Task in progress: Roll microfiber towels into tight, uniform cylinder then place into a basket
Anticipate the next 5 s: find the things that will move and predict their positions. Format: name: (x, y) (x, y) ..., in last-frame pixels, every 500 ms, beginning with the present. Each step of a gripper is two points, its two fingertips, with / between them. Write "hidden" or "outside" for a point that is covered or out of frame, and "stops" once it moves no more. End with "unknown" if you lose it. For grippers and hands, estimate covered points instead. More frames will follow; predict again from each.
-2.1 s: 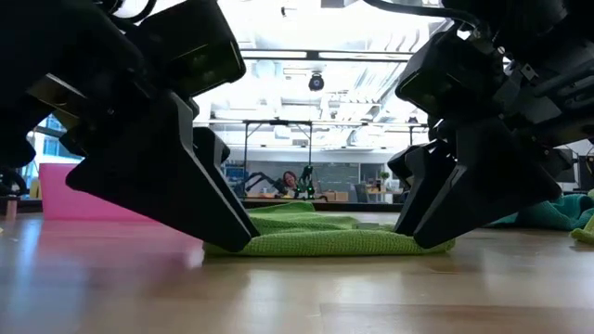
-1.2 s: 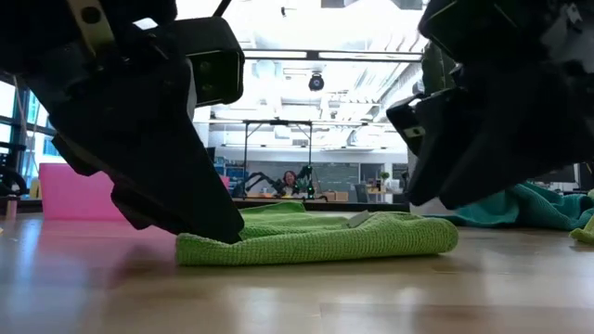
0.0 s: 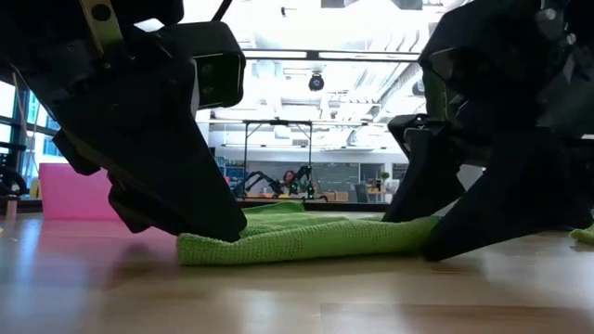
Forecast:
light green microfiber towel: (310, 235) (308, 240) (314, 231) (306, 226) (299, 220) (297, 220) (297, 222) (299, 224) (306, 226) (304, 227) (299, 229)
robot's left gripper: (231, 236)/(232, 215) (236, 212)/(232, 174) (272, 54)/outside (264, 77)/(252, 41) (271, 150)/(267, 139) (272, 117)/(269, 91) (245, 188)/(240, 172) (224, 192)/(224, 189) (210, 231)/(211, 231) (176, 254)/(176, 254) (175, 257)/(175, 257)
robot's right gripper: (422, 260)/(387, 237) (415, 259)/(413, 258) (413, 228)/(412, 229) (374, 230)/(374, 230) (376, 229)/(376, 230) (409, 233)/(409, 233) (396, 218)/(396, 218) (397, 206)/(397, 208) (396, 204)/(396, 209) (401, 101)/(381, 132) (437, 138)/(393, 138)

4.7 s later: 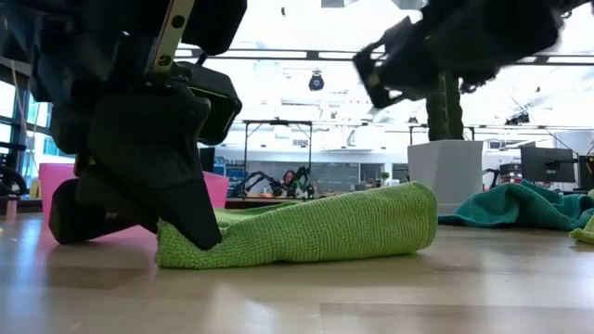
light green microfiber towel: (301, 228) (298, 230) (294, 231) (294, 232) (292, 235) (289, 234) (289, 213) (316, 223) (316, 227) (311, 230) (308, 237)
robot's left gripper: (173, 257)/(173, 257) (171, 256)/(171, 256) (171, 252)/(171, 251) (176, 250)/(176, 249) (179, 249)/(179, 248) (185, 245)/(188, 239) (198, 133)/(201, 122) (207, 124)/(206, 114) outside (243, 48)/outside (261, 154)/(244, 117)
robot's right gripper: (423, 58)/(383, 78) (449, 192)/(402, 185) (406, 199)/(372, 187) (436, 174)/(393, 171) (395, 227)/(367, 214) (412, 253)/(382, 236) (407, 256)/(393, 250) (474, 258)/(472, 258) (451, 230)/(450, 231) (428, 227)/(428, 228) (425, 229)/(425, 230)

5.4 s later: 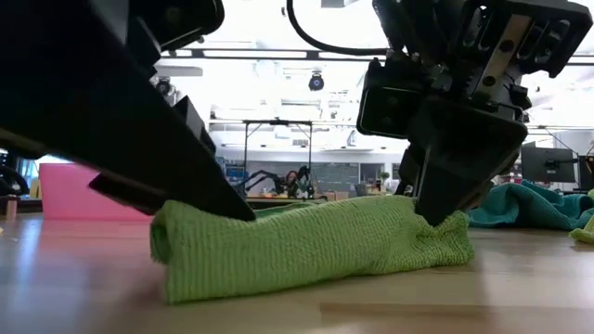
light green microfiber towel: (306, 244) (312, 243) (310, 243) (306, 244) (301, 242) (287, 241) (266, 241) (254, 240) (241, 240) (228, 244) (221, 248)
robot's left gripper: (250, 186)/(216, 132) (241, 220)/(212, 216) (221, 241)/(187, 263) (210, 248)/(209, 248) (210, 229)/(210, 228) (186, 208)/(186, 205) (144, 240)/(145, 238) (127, 251)/(128, 249) (136, 249)/(137, 247) (138, 248)/(139, 246) (142, 243)/(143, 241)
robot's right gripper: (421, 229)/(421, 230) (420, 229)/(420, 230) (418, 228)/(418, 230) (418, 227)/(417, 229) (420, 225)/(417, 231) (395, 188)/(391, 196) (385, 208)/(380, 213) (474, 161)/(418, 167) (414, 174)/(371, 166) (420, 208)/(350, 182) (375, 264)/(331, 230)

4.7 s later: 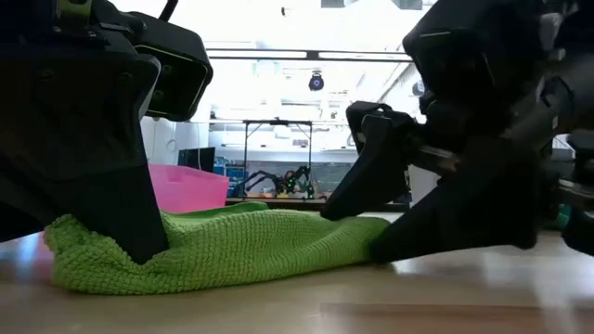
light green microfiber towel: (221, 248) (221, 248) (238, 238) (254, 224) (268, 214) (270, 223) (274, 231) stops
robot's left gripper: (139, 246)/(140, 244) (156, 226)/(157, 223) (180, 217)/(183, 201) (215, 92)/(211, 55) (230, 105)/(218, 72) (234, 147)/(211, 112) (208, 248)/(180, 259) (187, 264)/(169, 273) (188, 267)/(186, 268) stops
robot's right gripper: (374, 254)/(328, 220) (369, 272)/(343, 253) (406, 291)/(405, 291) (392, 241)/(392, 241) (380, 248)/(380, 249) (366, 244)/(366, 244) (360, 241)/(360, 241) (364, 178)/(351, 190) (402, 188)/(370, 179) (419, 184)/(386, 173) (406, 211)/(353, 188)

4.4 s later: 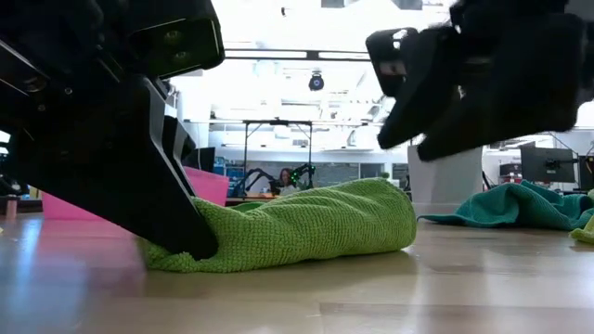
light green microfiber towel: (280, 229) (277, 231) (274, 234) (272, 232) (278, 216) (296, 210) (308, 196) (311, 202) (311, 213) (315, 231) (318, 226)
robot's left gripper: (190, 265)/(186, 268) (190, 265)/(186, 267) (193, 264)/(189, 266) (194, 259)/(190, 260) (183, 172)/(175, 164) (167, 181)/(131, 161) (256, 90)/(238, 66) (160, 63)/outside (287, 120)/(287, 101) (248, 220)/(243, 219) (240, 228)/(234, 227)
robot's right gripper: (418, 154)/(385, 145) (407, 201)/(357, 183) (386, 254)/(345, 227) (383, 267)/(370, 260) (401, 258)/(400, 258) (401, 232)/(401, 234) (414, 229)/(414, 231) (411, 236)/(411, 238) (405, 241)/(405, 242) (395, 242)/(395, 245) (428, 124)/(392, 149)

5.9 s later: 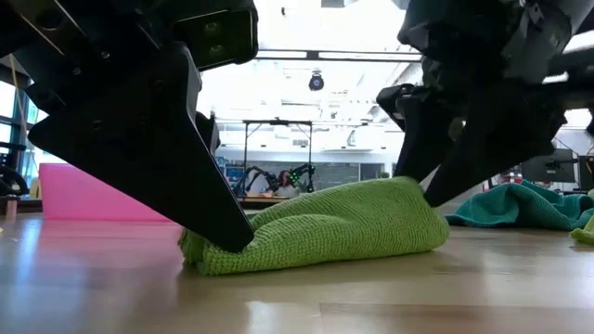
light green microfiber towel: (316, 228) (313, 232) (310, 235) (311, 233) (319, 220) (327, 208) (332, 209) (336, 219) (340, 222) stops
robot's left gripper: (243, 230)/(239, 229) (245, 230)/(242, 229) (245, 230)/(242, 228) (263, 213)/(263, 204) (245, 176)/(234, 158) (223, 93)/(207, 67) (283, 122)/(286, 115) (268, 193)/(268, 201) (260, 218)/(259, 229) (256, 221)/(257, 230) (256, 221)/(257, 231)
robot's right gripper: (428, 199)/(398, 191) (433, 131)/(400, 132) (426, 249)/(378, 224) (411, 260)/(383, 245) (415, 263)/(411, 263) (423, 222)/(422, 224) (403, 220)/(402, 222) (401, 219)/(401, 221) (428, 206)/(413, 224) (495, 119)/(454, 141) (419, 142)/(392, 142)

